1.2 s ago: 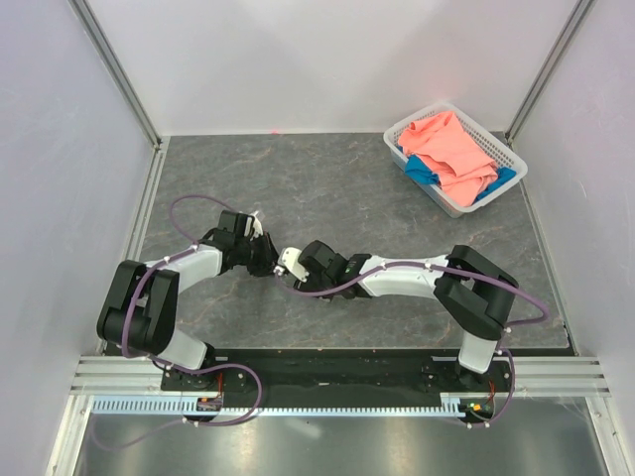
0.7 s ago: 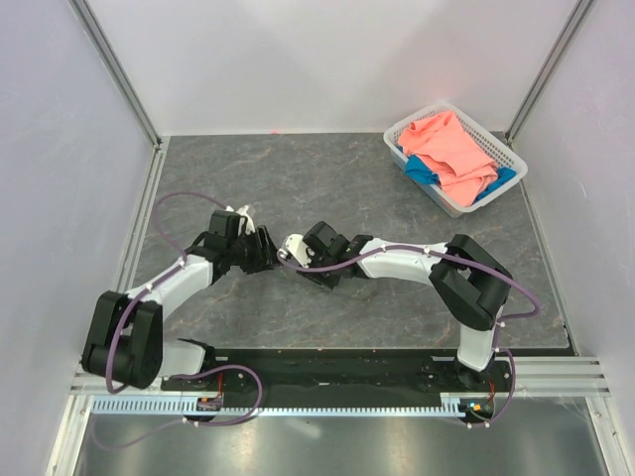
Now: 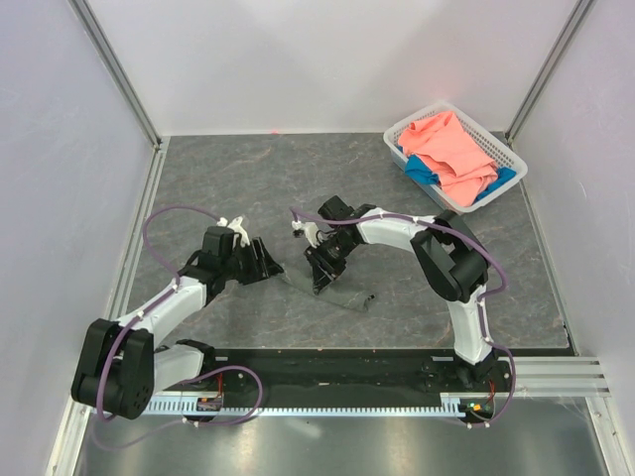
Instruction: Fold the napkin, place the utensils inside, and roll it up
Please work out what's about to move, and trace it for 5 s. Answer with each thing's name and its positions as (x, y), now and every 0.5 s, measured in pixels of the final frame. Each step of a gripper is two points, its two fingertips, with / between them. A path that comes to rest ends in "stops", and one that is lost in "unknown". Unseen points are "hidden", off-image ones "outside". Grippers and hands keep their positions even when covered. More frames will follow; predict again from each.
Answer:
robot's left gripper: (269, 273)/(282, 269) (277, 268)/(287, 265) (288, 267)/(288, 267) (289, 265)/(289, 265) (291, 265)/(291, 265) (289, 266)/(293, 264) (281, 261)/(291, 257) (273, 267)/(285, 263) (274, 266)/(285, 263) (282, 267)/(282, 267) (284, 267)/(284, 267)
robot's right gripper: (316, 292)/(318, 289) (316, 294)/(318, 292) (315, 295)/(319, 291) (317, 292)/(329, 273) (312, 300)/(320, 280) (317, 295)/(324, 276) (321, 290)/(326, 277) (314, 289)/(317, 284) (311, 296)/(314, 293) (311, 297)/(315, 294) (312, 290)/(323, 274)

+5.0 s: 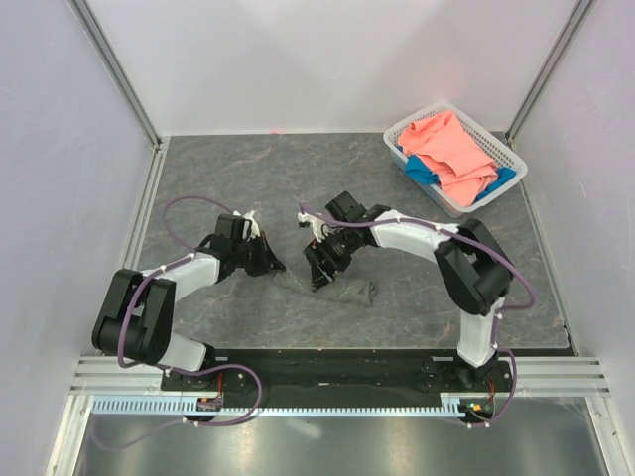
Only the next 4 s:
rolled gray napkin: (326, 288) (328, 285) (330, 282) (333, 279) (345, 254) (351, 241) stops
robot's left gripper: (284, 268)/(284, 268) (286, 267)/(286, 267) (288, 266)/(288, 266) (274, 258)/(295, 251) (264, 237)/(285, 228) (246, 226)/(264, 217) (239, 222)/(257, 215) (220, 218)/(244, 213) (211, 214)/(237, 212)
robot's right gripper: (313, 290)/(323, 277) (313, 299)/(322, 275) (320, 298)/(328, 275) (326, 284)/(330, 276) (337, 259)/(345, 255) (340, 238)/(355, 233) (339, 237)/(364, 229) (361, 221)/(389, 211) (384, 228)/(413, 220)

